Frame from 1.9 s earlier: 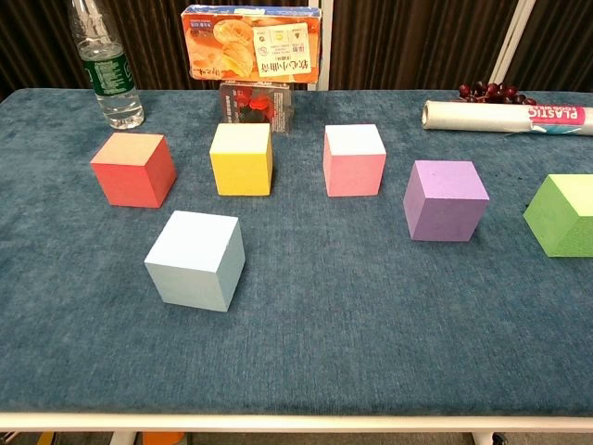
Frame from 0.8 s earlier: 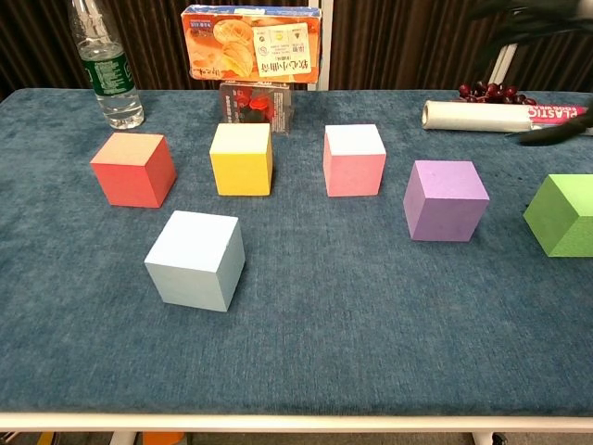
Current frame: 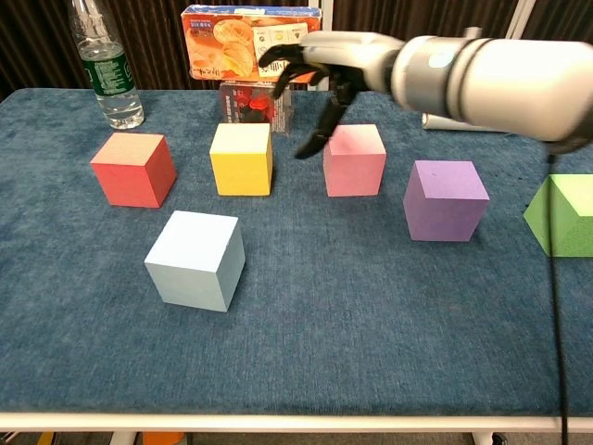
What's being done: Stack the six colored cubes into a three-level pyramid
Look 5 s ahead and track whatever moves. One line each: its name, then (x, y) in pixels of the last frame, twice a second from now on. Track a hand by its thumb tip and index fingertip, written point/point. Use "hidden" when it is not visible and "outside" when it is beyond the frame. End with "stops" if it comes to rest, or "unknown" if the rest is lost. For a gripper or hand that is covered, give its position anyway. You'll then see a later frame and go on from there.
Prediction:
yellow cube: (242, 159) (242, 159) (238, 156) (252, 154) (259, 165) (259, 167) (259, 167) (259, 167) (259, 167) (257, 167) (254, 167)
pink cube: (353, 159) (353, 159) (353, 159) (353, 159) (353, 159) (353, 159) (353, 159) (349, 159) (335, 161) (317, 166) (309, 167)
right robot hand: (297, 156)/(274, 97) (258, 170)/(246, 118) (229, 169)/(231, 121) (238, 167)/(243, 118) (250, 175)/(254, 124) (273, 161)/(264, 110) (325, 163)/(316, 120) (339, 165)/(334, 123) (322, 168)/(320, 124) (303, 173)/(304, 129) (294, 174)/(297, 131)

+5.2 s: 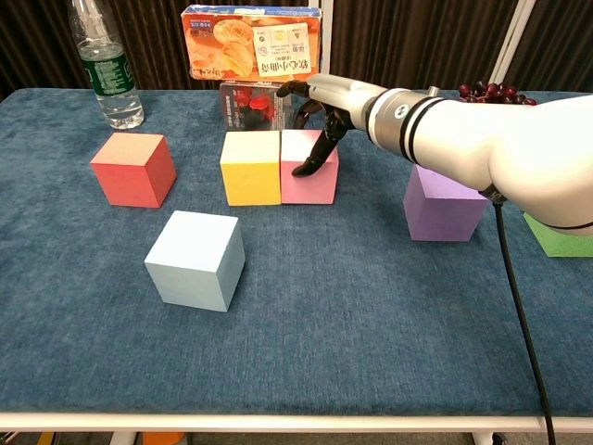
yellow cube: (252, 167) (245, 169) (240, 171) stops
pink cube: (309, 166) (303, 170) (298, 172) stops
red cube: (134, 170) (134, 170) (134, 170) (134, 170) (134, 170) (134, 170) (134, 170) (134, 170) (137, 169) (152, 166) (178, 170)
left robot hand: outside outside outside outside outside outside outside (74, 173)/(117, 106) (114, 187)/(142, 132) (143, 185)/(151, 133) (168, 189)/(178, 136)
right robot hand: (294, 173)/(296, 130) (288, 177)/(290, 133) (282, 179)/(285, 135) (280, 182)/(283, 136) (280, 182)/(282, 136) (308, 158)/(303, 114) (429, 90)/(413, 40) (554, 75)/(534, 21) (560, 94)/(540, 40) (565, 106)/(545, 52) (576, 105)/(557, 51)

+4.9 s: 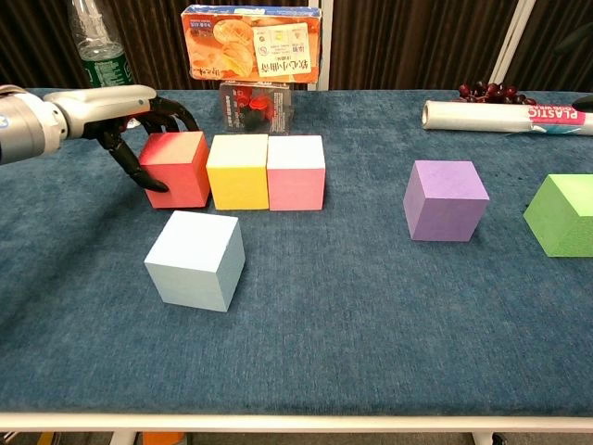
yellow cube: (239, 172) (241, 172) (243, 172) (246, 172) (249, 172) stops
pink cube: (296, 172) (297, 172) (300, 173) (301, 174) (306, 175) stops
red cube: (176, 170) (185, 170) (190, 173) (192, 169) (196, 168) (196, 171) (201, 171) (202, 172) (201, 173) (193, 173) (192, 173)
left robot hand: (166, 189)/(176, 135) (175, 190)/(186, 138) (181, 193)/(193, 141) (183, 189)/(195, 136) (188, 187)/(199, 135) (186, 190)/(198, 138) (191, 190)/(203, 139) (194, 192)/(205, 140) (191, 191)/(204, 140) (178, 182)/(198, 136) (177, 177)/(195, 135)
right robot hand: (574, 105)/(554, 51) (584, 106)/(566, 52) (591, 105)/(578, 52) (591, 105)/(580, 52) outside outside outside outside outside (588, 107)/(572, 55) (579, 107)/(561, 53)

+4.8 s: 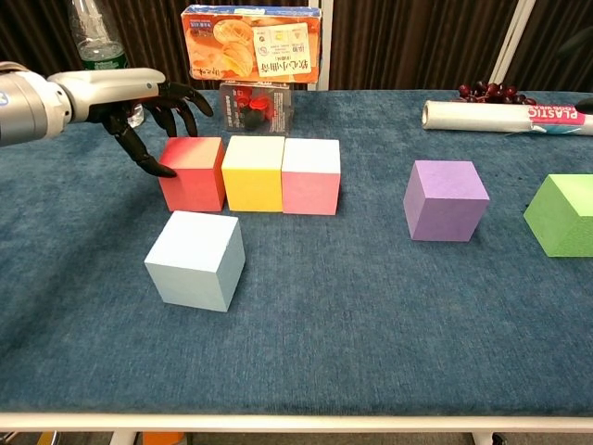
red cube: (192, 173) (194, 173) (197, 173) stops
left robot hand: (174, 174)/(194, 134) (180, 182)/(197, 137) (186, 186)/(201, 137) (192, 186)/(207, 137) (193, 188)/(212, 137) (182, 182)/(207, 128) (123, 151)/(145, 92) (28, 153)/(34, 89) (29, 155)/(37, 92) stops
right robot hand: (576, 107)/(559, 53) (583, 107)/(565, 53) (589, 107)/(570, 53) (591, 107)/(573, 54) (588, 108)/(570, 55) (568, 115)/(548, 62) (481, 135)/(461, 84) (355, 175)/(338, 119) (310, 181)/(303, 134) (305, 181)/(304, 137) (305, 180)/(303, 136)

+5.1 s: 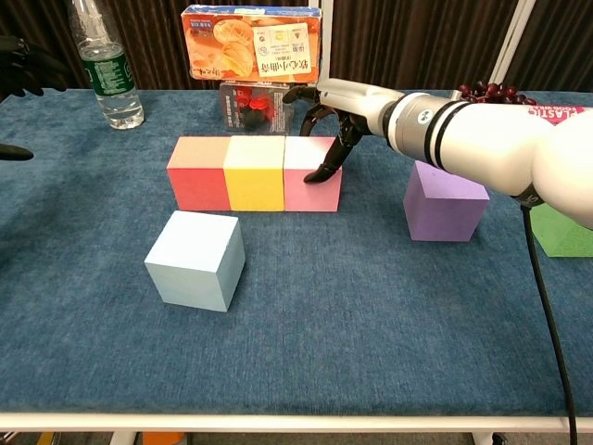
light blue cube: (196, 260) (196, 260) (196, 260) (196, 260) (196, 260) (196, 260) (196, 260) (191, 210) (183, 87) (211, 97) (217, 113)
left robot hand: (31, 155)/(41, 94) (31, 156)/(42, 95) (31, 154)/(44, 91) (31, 179)/(81, 101) (70, 245)/(146, 162) (132, 277)/(208, 196) (175, 287)/(228, 217) (174, 233)/(207, 160) (175, 105)/(181, 35) (206, 114)/(215, 57) (211, 129)/(227, 72)
right robot hand: (305, 180)/(303, 136) (303, 176)/(300, 132) (308, 171)/(296, 119) (431, 109)/(415, 55) (515, 111)/(493, 52) (535, 118)/(511, 58) (543, 125)/(521, 67) (563, 112)/(542, 51) (591, 85)/(569, 26) outside outside

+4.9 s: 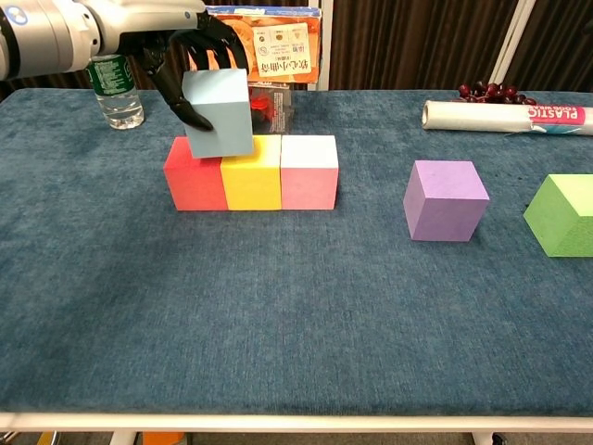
light blue cube: (218, 112) (215, 118) (216, 121) (215, 121) (212, 121) (211, 122) stops
left robot hand: (211, 128)/(227, 71) (208, 132)/(226, 77) (208, 134)/(227, 79) (207, 134)/(227, 80) (203, 134)/(226, 80) (202, 136)/(226, 82) (203, 137)/(225, 83) (203, 140)/(225, 86) (198, 139)/(225, 85) (170, 113)/(203, 57) (90, 101)/(114, 43)

